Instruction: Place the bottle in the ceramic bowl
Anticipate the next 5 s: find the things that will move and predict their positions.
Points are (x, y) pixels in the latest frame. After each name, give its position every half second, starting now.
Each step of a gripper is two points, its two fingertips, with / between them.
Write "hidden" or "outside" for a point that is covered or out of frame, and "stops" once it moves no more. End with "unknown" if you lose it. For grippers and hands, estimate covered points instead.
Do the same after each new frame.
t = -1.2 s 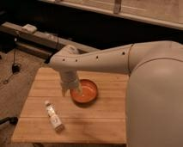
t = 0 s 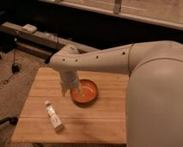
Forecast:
robot's right gripper: (64, 96)/(82, 94) (64, 96)/(82, 94) (64, 96)/(82, 94) (59, 100)/(77, 96) (51, 109)/(68, 101) (48, 112)/(64, 103) (42, 119)/(57, 109) (45, 118)/(60, 109) (44, 120)/(60, 111) (46, 122)/(59, 113) (52, 117)/(55, 115)

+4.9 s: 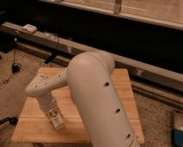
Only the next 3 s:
clear plastic bottle with white label: (55, 117) (58, 105) (68, 92) (79, 86) (82, 87) (83, 86) (85, 84)
robot's right gripper: (51, 118)/(56, 115) (54, 105)/(56, 105) (66, 91)/(67, 91) (79, 84)/(81, 84) (77, 88)/(85, 87) (74, 86)/(92, 84) (75, 84)/(93, 83)

